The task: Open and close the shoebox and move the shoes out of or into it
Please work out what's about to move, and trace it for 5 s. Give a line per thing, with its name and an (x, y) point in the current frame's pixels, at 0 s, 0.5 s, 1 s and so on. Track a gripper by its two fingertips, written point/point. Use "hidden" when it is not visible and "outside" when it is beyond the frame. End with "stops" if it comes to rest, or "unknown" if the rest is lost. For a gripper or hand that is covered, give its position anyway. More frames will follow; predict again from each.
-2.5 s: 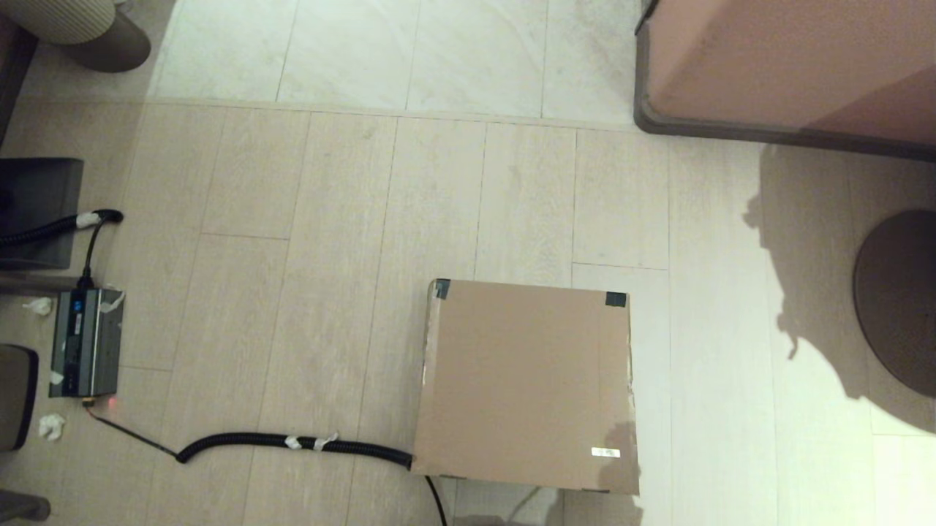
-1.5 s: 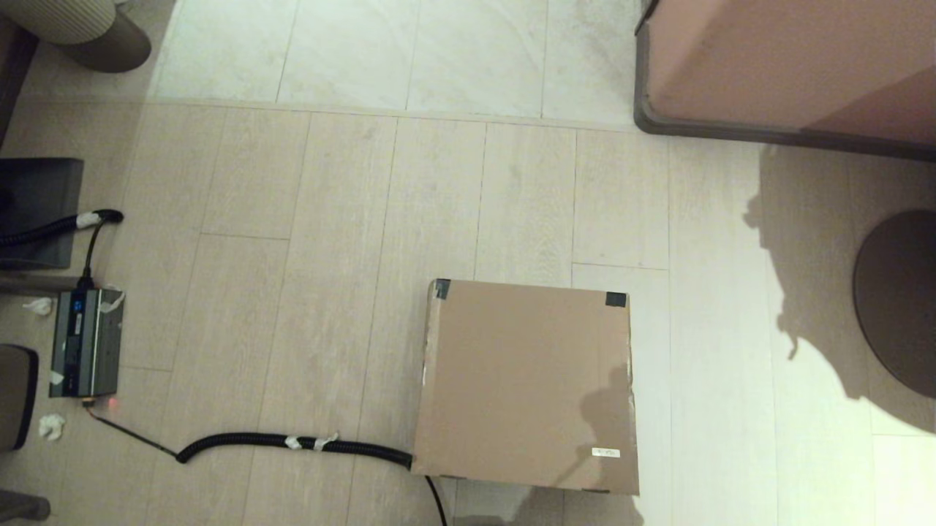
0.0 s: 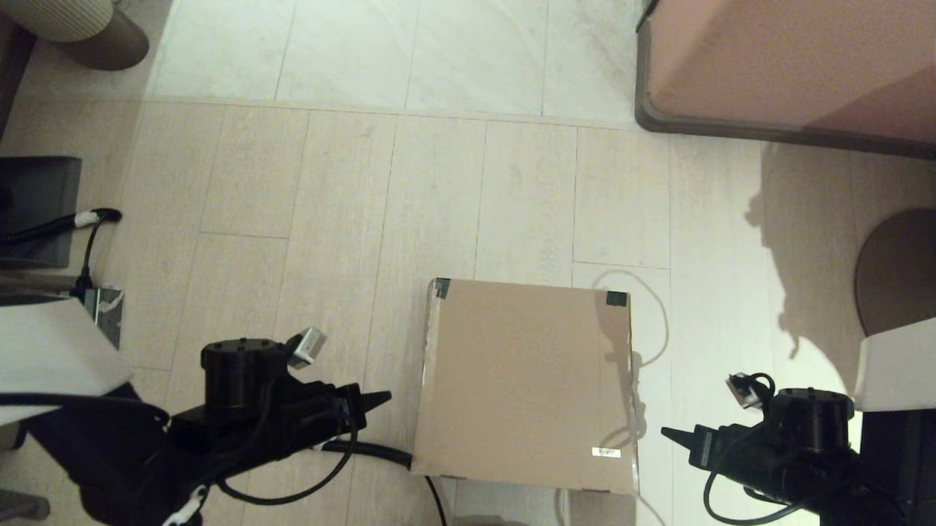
brown cardboard shoebox: (526, 384) (526, 384) (527, 385) (534, 388) (540, 390) (545, 391) (551, 385) (557, 379) (554, 369) (548, 360) (547, 354)
robot's left gripper: (381, 407)/(383, 407) (396, 401)/(398, 400) (417, 399)/(419, 399) (431, 406)/(432, 406) (429, 403)/(430, 403) (420, 387)/(421, 387) (422, 363)/(423, 363) (424, 343)/(426, 343) (409, 323)/(410, 323) (371, 310)/(373, 309) (388, 359)/(390, 359)
robot's right gripper: (663, 430)/(664, 430) (639, 457)/(640, 457) (629, 456)/(630, 456) (626, 458)/(627, 458) (631, 451)/(632, 451) (647, 439)/(648, 440) (660, 420)/(661, 421) (672, 399)/(673, 400) (670, 383)/(671, 384) (669, 374)/(670, 376) (663, 338)/(663, 340)

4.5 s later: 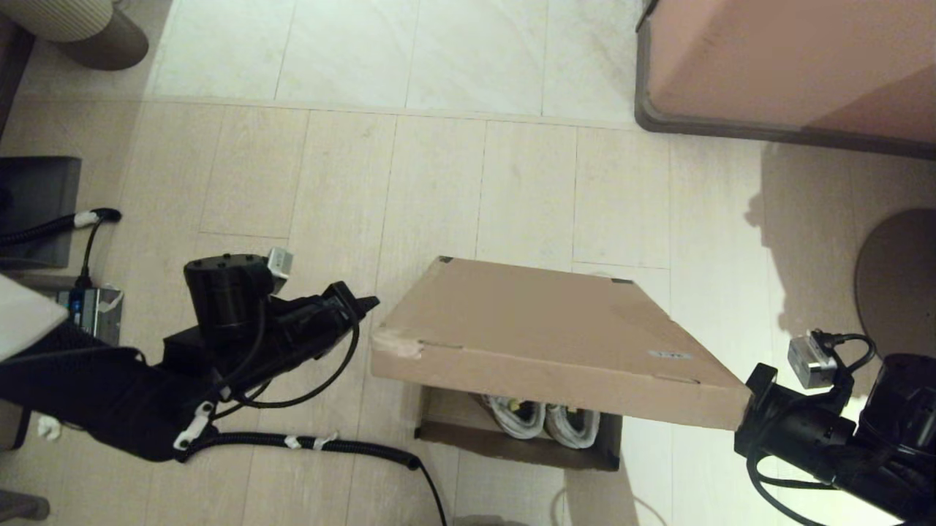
brown cardboard shoebox: (548, 361) (547, 354) (551, 324) (552, 286) (541, 290) (530, 294) stops
robot's left gripper: (373, 310)/(375, 309) (386, 359)/(387, 358) (415, 311)/(416, 310) (433, 231)/(434, 229) (399, 231)/(400, 230) (181, 268)/(183, 266) (30, 507)/(33, 507) outside stops
robot's right gripper: (670, 375)/(670, 377) (663, 341)/(664, 343) (661, 306)/(661, 308) (661, 268)/(662, 270) (646, 303)/(647, 304) (804, 317)/(807, 317) outside outside outside outside outside

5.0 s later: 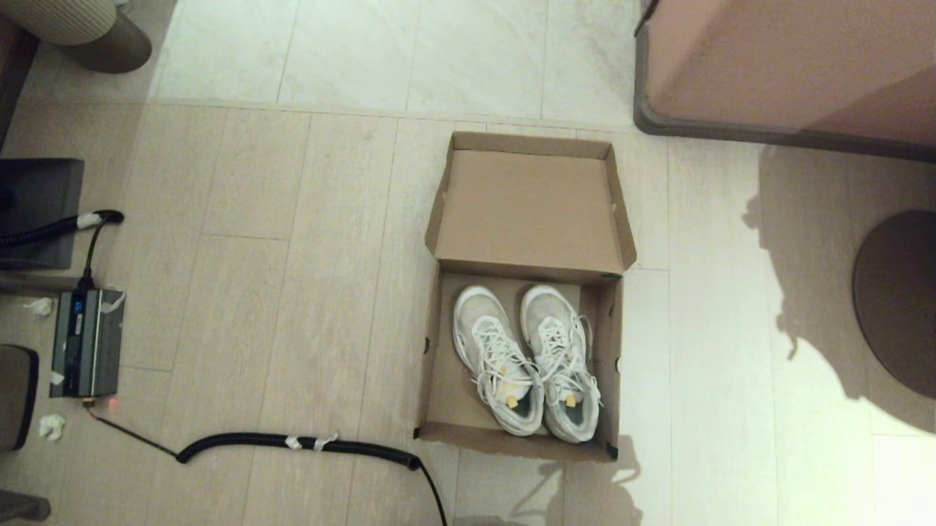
robot's left gripper: outside outside outside outside outside outside (144, 311)/(146, 310) (313, 243)/(314, 242) (385, 228)/(386, 227) (414, 242)/(415, 241) (421, 245)/(422, 244)
robot's right gripper: outside outside outside outside outside outside (893, 391)/(895, 393) (710, 294)/(711, 296) (651, 250)/(652, 251) (627, 240)/(628, 240) (610, 227)/(610, 228)

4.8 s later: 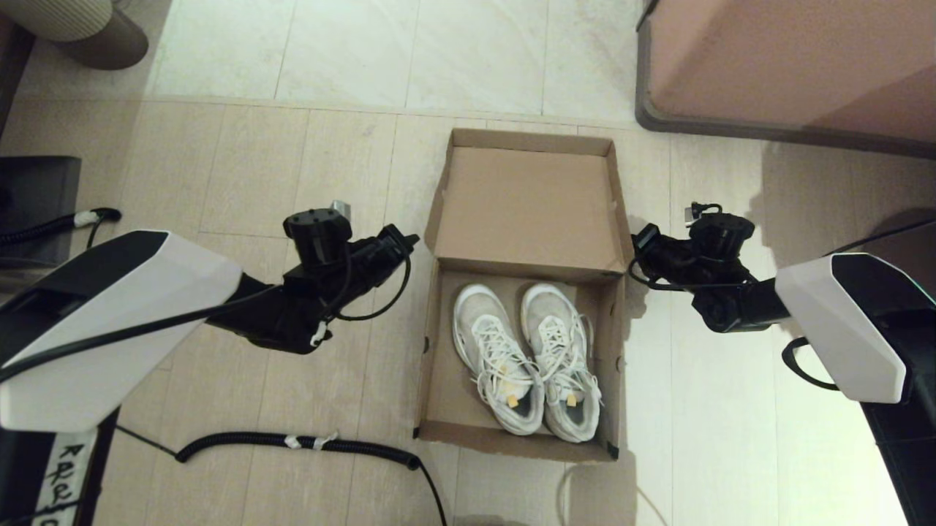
brown cardboard shoebox: (526, 295) (524, 295) (526, 294) (533, 284) (551, 251) (561, 244) (566, 248) (571, 254) (568, 278) (554, 330) (542, 367)
robot's left gripper: (418, 244)/(419, 243) (424, 245)/(425, 244) (430, 248)/(431, 247) (437, 250)/(438, 249) (443, 250)/(444, 249) (442, 237)/(443, 236) (434, 207)/(434, 206) (401, 163)/(402, 162) (417, 133)/(417, 131) (478, 148)/(478, 147) (475, 188)/(475, 186)
robot's right gripper: (614, 232)/(615, 233) (603, 228)/(603, 229) (612, 229)/(611, 230) (609, 233)/(609, 234) (619, 207)/(618, 208) (643, 161)/(642, 163) (670, 146)/(669, 148) (673, 159)/(671, 161) (680, 172)/(679, 175) (698, 218)/(697, 221) (727, 277)/(725, 280)

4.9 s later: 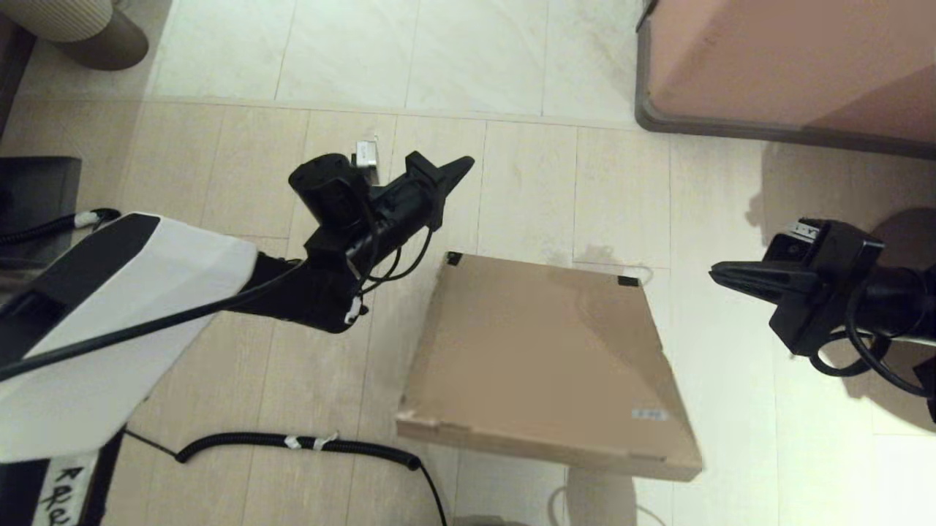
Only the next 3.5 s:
robot's left gripper: (475, 169)/(476, 167) (457, 213)/(458, 211) (278, 269)/(280, 269) (48, 473)/(52, 473) outside outside outside outside
robot's right gripper: (718, 266)/(716, 269) (754, 225)/(751, 227) (825, 262)/(824, 265) (930, 469)/(934, 469) outside outside outside outside

